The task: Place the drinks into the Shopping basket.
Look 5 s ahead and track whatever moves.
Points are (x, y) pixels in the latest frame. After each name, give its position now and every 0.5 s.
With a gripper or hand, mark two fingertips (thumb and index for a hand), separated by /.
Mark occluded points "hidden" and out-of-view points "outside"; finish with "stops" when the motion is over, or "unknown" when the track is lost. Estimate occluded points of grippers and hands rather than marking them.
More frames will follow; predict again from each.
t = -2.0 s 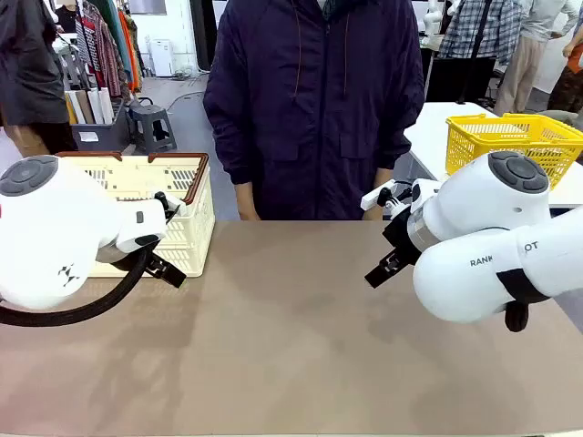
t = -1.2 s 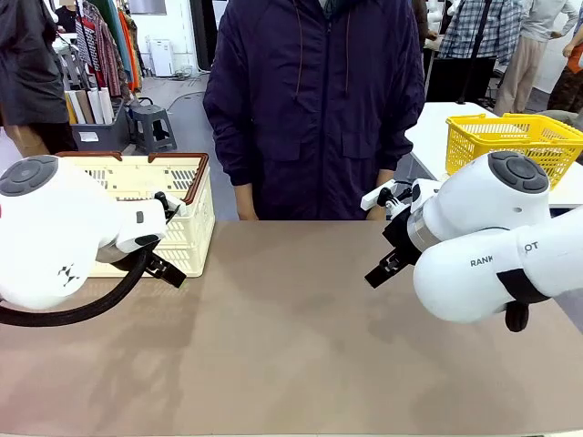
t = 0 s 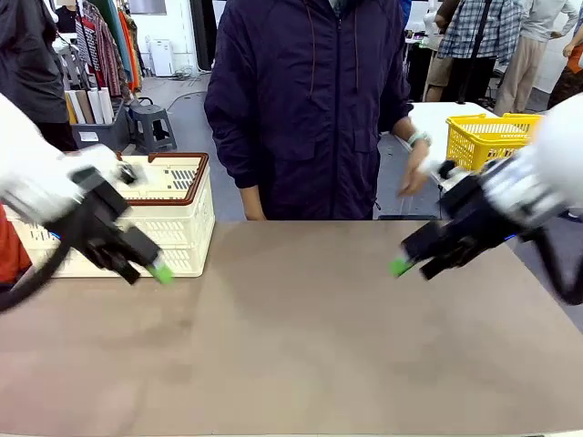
blue Pocari Sweat can: hidden hidden (498, 133) (495, 123) (344, 199) (307, 278) (298, 295) stops
hand on the left: (268, 232)/(261, 247) (271, 233)/(264, 248) (272, 233)/(266, 248) (271, 229)/(264, 244) (257, 221)/(251, 234) (250, 220)/(243, 230) (248, 219)/(241, 231) (247, 220)/(240, 232) (247, 220)/(240, 232) (248, 220)/(240, 232) (243, 221)/(236, 234)
hand on the right: (404, 187)/(400, 197) (481, 136)/(492, 142) (493, 127)/(508, 116) (487, 108)/(513, 108) (343, 188)/(326, 216) (287, 270)/(296, 305) (273, 290)/(291, 325) (269, 293)/(295, 327) (268, 295)/(296, 328) (269, 296)/(297, 329) (278, 279)/(308, 308)
robot's left gripper: (163, 277)/(135, 277) outside outside outside outside outside outside outside outside outside (107, 244)/(76, 266)
robot's right gripper: (426, 275)/(396, 267) outside outside outside stops

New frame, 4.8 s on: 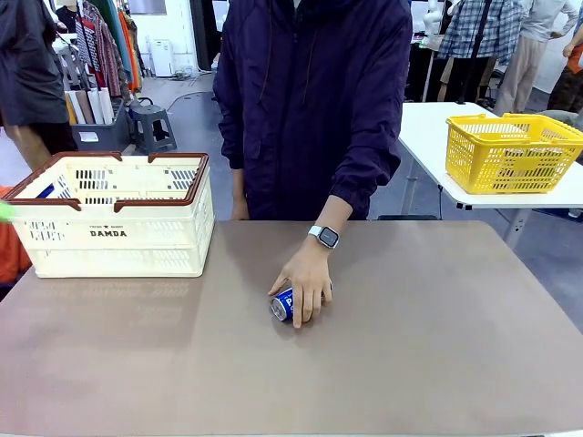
blue Pocari Sweat can: hidden hidden hidden hidden hidden hidden hidden hidden hidden (449, 201) (451, 273)
hand on the left: (246, 220)/(238, 232) (239, 223)/(232, 236) (225, 224)/(219, 239) (222, 224)/(215, 239) (219, 224)/(211, 239) (231, 227)/(224, 241) (246, 228)/(241, 243) (256, 228)/(251, 242) outside outside outside
hand on the right: (269, 294)/(297, 328) (292, 258)/(323, 280) (338, 218)/(344, 231) (340, 223)/(346, 237) (343, 228)/(347, 242) (424, 165)/(437, 172) (490, 133)/(509, 134) (490, 156)/(510, 160) (469, 176)/(491, 184) (447, 197)/(472, 208) (444, 284)/(480, 288)
robot's left gripper: (0, 219)/outside (148, 239)/(115, 255) outside outside (226, 236)/(179, 237) (299, 275)/(249, 272) (314, 275)/(265, 274) (311, 278)/(265, 269) (319, 275)/(297, 249) (309, 288)/(295, 260) (310, 304)/(298, 279)

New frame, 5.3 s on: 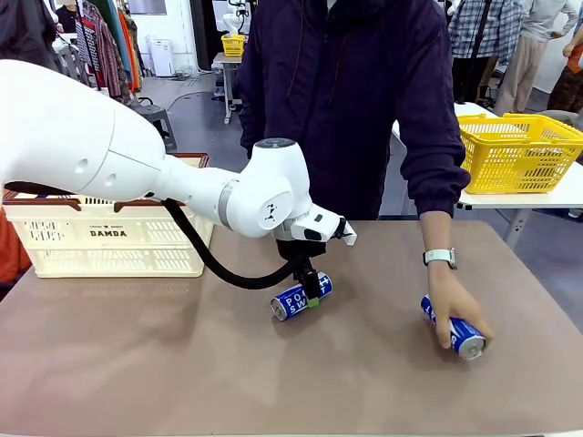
blue Pocari Sweat can: (302, 296) (299, 295) (297, 293) (232, 268) (167, 244) (154, 230) (109, 139) (129, 150) (134, 193) (139, 221) (152, 234)
hand on the left: outside outside outside outside (253, 218)/(246, 230) (244, 221)/(239, 234) (228, 224)/(222, 239) (228, 223)/(222, 238) (232, 225)/(226, 240) (252, 225)/(247, 240) (275, 222)/(270, 237)
hand on the right: (445, 346)/(489, 344) (438, 346)/(487, 351) (431, 347)/(486, 358) (417, 296)/(463, 306) (404, 245)/(441, 254) (327, 217)/(336, 228) (333, 225)/(340, 239) (338, 226)/(343, 240) (345, 220)/(350, 234) (351, 221)/(356, 236) (371, 219)/(378, 232)
robot's left gripper: (313, 304)/(301, 279) (311, 303)/(303, 286) (309, 301)/(301, 286) (262, 240)/(247, 230) (156, 233)/(133, 229) (178, 232)/(155, 227) (131, 143)/(109, 143) (145, 152)/(125, 153) (152, 196)/(132, 195) (153, 219)/(134, 219) (156, 218)/(131, 217)

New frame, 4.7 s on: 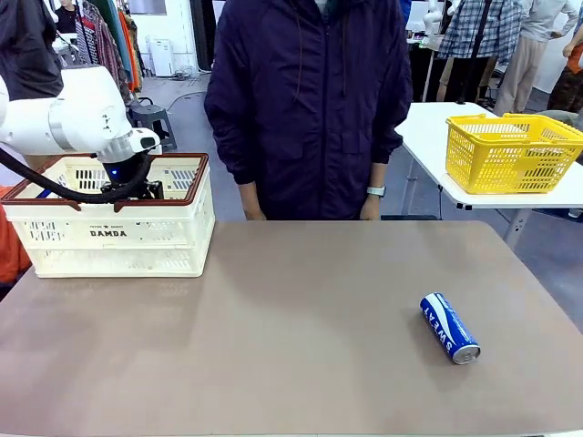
blue Pocari Sweat can: (140, 223) (159, 241) stops
green Chilsung Cider can: hidden hidden hidden hidden hidden (524, 132) (503, 117) (450, 107) (377, 126) (344, 121) (335, 110)
hand on the left: (266, 223)/(261, 239) (281, 221)/(276, 237) (287, 222)/(281, 237) (283, 223)/(277, 239) (278, 225)/(273, 241) (278, 226)/(273, 241) (279, 225)/(273, 240) (284, 220)/(279, 234) (309, 179)/(314, 197) (331, 129)/(349, 153) (333, 118)/(348, 134)
hand on the right: (361, 221)/(365, 237) (378, 218)/(386, 229) (490, 151)/(507, 152) (533, 139)/(553, 139) (527, 151)/(547, 151) (521, 141)/(539, 133) (502, 110)/(522, 107) (452, 89)/(477, 101) (371, 112)/(386, 126) (333, 110)/(333, 121) (322, 97)/(324, 104)
robot's left gripper: (154, 220)/(134, 220) (156, 210)/(124, 210) (136, 156)/(101, 165) (1, 160)/(7, 193) outside outside stops
robot's right gripper: outside outside outside outside outside outside outside outside outside/(580, 257) outside/(552, 258) (573, 265)/(525, 270)

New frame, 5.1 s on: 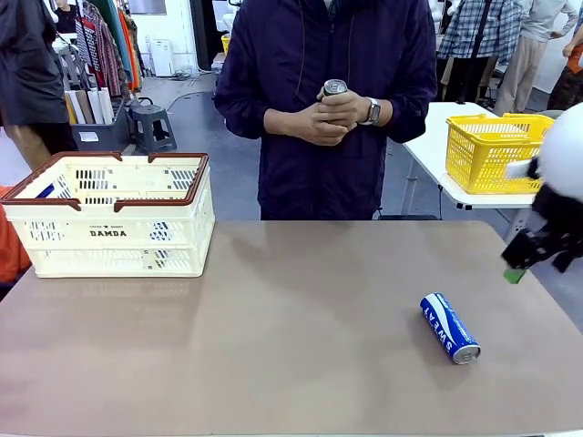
blue Pocari Sweat can: (450, 328) (450, 328) (450, 328) (450, 328) (450, 328) (450, 328) (451, 329) (452, 329) (502, 287) (520, 275) (422, 258)
green Chilsung Cider can: (333, 107) (330, 109) (329, 112) (328, 115) (327, 115) (326, 115) (325, 116) (324, 117) (321, 118) (316, 122) (248, 219)
hand on the left: (333, 116)/(348, 130) (332, 117)/(346, 133) (330, 118)/(345, 136) (328, 119)/(344, 138) (327, 119)/(343, 138) (327, 119)/(343, 138) (326, 119)/(342, 139) (312, 104)/(335, 132) (329, 114)/(330, 124) (331, 120)/(319, 128) (261, 221)/(229, 218)
hand on the right: (320, 95)/(322, 100) (317, 97)/(320, 106) (316, 100)/(318, 111) (314, 103)/(316, 116) (313, 103)/(316, 115) (312, 103)/(315, 115) (311, 104)/(314, 115) (311, 103)/(316, 112) (330, 171)/(338, 177) (361, 214)/(367, 227) outside
robot's right gripper: (556, 269)/(511, 276) (514, 295)/(475, 303) (503, 296)/(462, 299) (474, 302)/(434, 306) (464, 307)/(423, 311) (465, 325)/(424, 326) (457, 327)/(427, 329) (454, 328)/(430, 329) (497, 290)/(468, 289) (528, 271)/(495, 269) (470, 256)/(437, 253)

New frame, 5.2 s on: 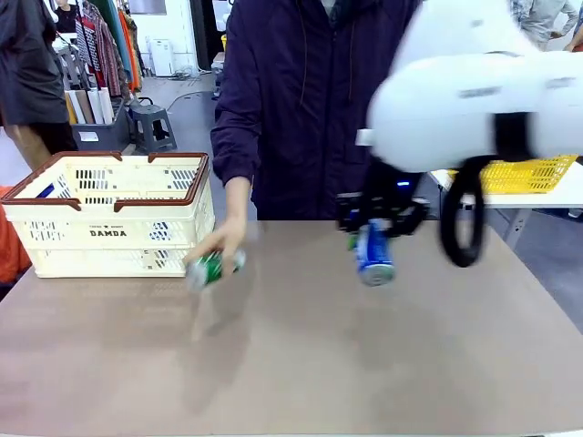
blue Pocari Sweat can: (373, 249) (426, 257) (558, 297) (505, 294) (400, 272) (394, 258) (406, 264) (343, 276) (285, 289) (266, 306) (263, 311)
green Chilsung Cider can: (215, 268) (188, 321) stops
hand on the left: (227, 271)/(185, 262) (203, 334)/(157, 338) (207, 337)/(152, 339) (211, 331)/(152, 330) (223, 305)/(171, 303) (265, 218)/(253, 220) (242, 216)/(237, 226) (234, 221)/(228, 235) (237, 223)/(230, 237) (248, 224)/(242, 238) (261, 226)/(255, 240)
hand on the right: outside outside (363, 221)/(368, 236) (363, 220)/(368, 235) (360, 220)/(365, 235) (346, 223)/(352, 238) (338, 222)/(345, 238) outside outside outside outside
robot's right gripper: (394, 250)/(363, 246) (417, 252)/(388, 246) outside/(555, 299) (558, 307)/(521, 294) (373, 272)/(343, 264) (389, 261)/(361, 254) (427, 272)/(395, 267) (342, 268)/(314, 265) (288, 295)/(262, 293) (275, 305)/(250, 303) (277, 304)/(241, 302)

